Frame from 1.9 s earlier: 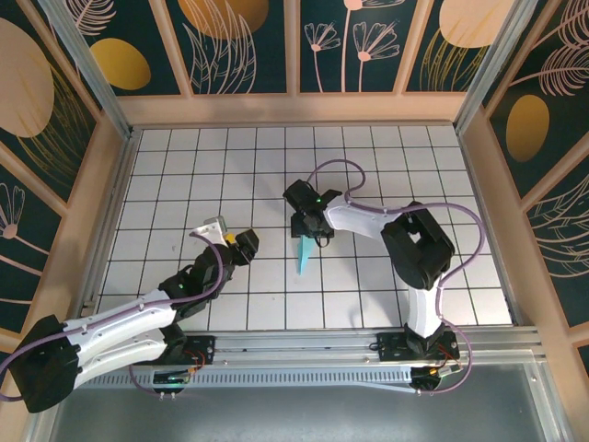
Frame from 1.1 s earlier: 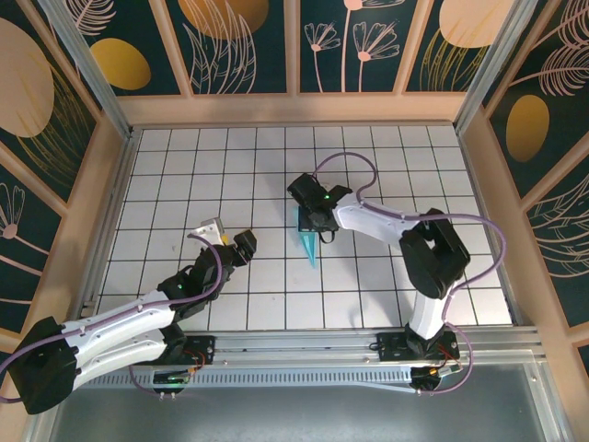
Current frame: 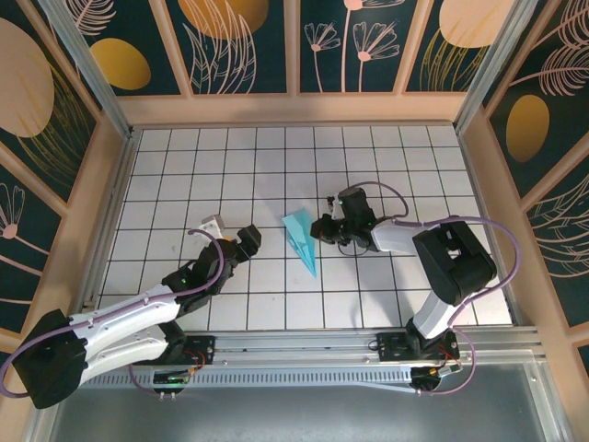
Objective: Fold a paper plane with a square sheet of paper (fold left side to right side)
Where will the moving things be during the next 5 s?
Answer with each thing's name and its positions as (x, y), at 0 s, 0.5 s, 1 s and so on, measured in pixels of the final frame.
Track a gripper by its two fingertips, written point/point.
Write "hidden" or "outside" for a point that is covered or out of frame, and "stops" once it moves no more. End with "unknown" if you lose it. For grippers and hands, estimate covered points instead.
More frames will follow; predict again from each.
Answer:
blue paper plane: (301, 237) (307, 238) (310, 238) (311, 238) (311, 238) (313, 238) (306, 238) (312, 210) (316, 182) (313, 182) (308, 185)
robot's left gripper: (229, 237)/(252, 227) (231, 238)/(254, 228) (232, 238)/(256, 228) (227, 233)/(250, 222) (224, 233)/(247, 221) (224, 233)/(248, 221) (224, 233)/(248, 221) (220, 232)/(246, 221) (209, 224)/(238, 215) (206, 224)/(235, 215) (205, 225)/(234, 216)
robot's right gripper: (310, 233)/(310, 233) (315, 233)/(315, 233) (318, 234)/(327, 236) (307, 230)/(321, 232) (308, 242)/(317, 243) (310, 246)/(314, 247) (305, 249)/(307, 249) (314, 212)/(314, 212) (316, 188)/(316, 188) (313, 189)/(313, 189) (307, 194)/(307, 194)

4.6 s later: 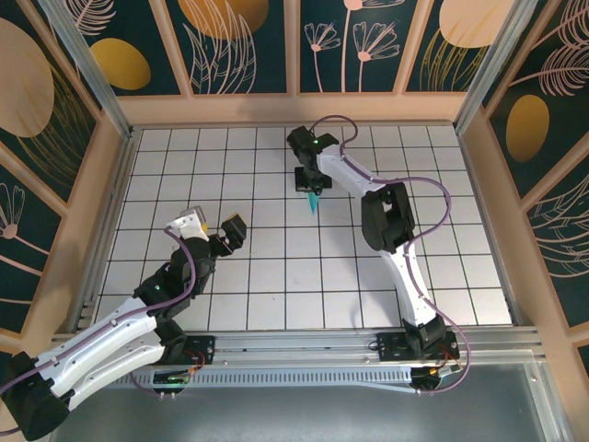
robot's left gripper: (206, 224)/(235, 215) (204, 225)/(234, 216) (204, 226)/(234, 217) (204, 226)/(234, 217) (204, 226)/(234, 217) (205, 226)/(236, 216) (202, 216)/(233, 204) (164, 210)/(192, 192) (149, 193)/(181, 179) (156, 189)/(191, 181) (157, 184)/(192, 180)
robot's right gripper: (312, 190)/(312, 190) (306, 196)/(307, 196) (305, 196)/(306, 196) (302, 198)/(309, 198) (298, 199)/(312, 200) (300, 199)/(315, 199) (300, 198)/(318, 198) (360, 179)/(387, 185) (417, 202)/(447, 216) (401, 201)/(430, 207) (400, 199)/(430, 205)

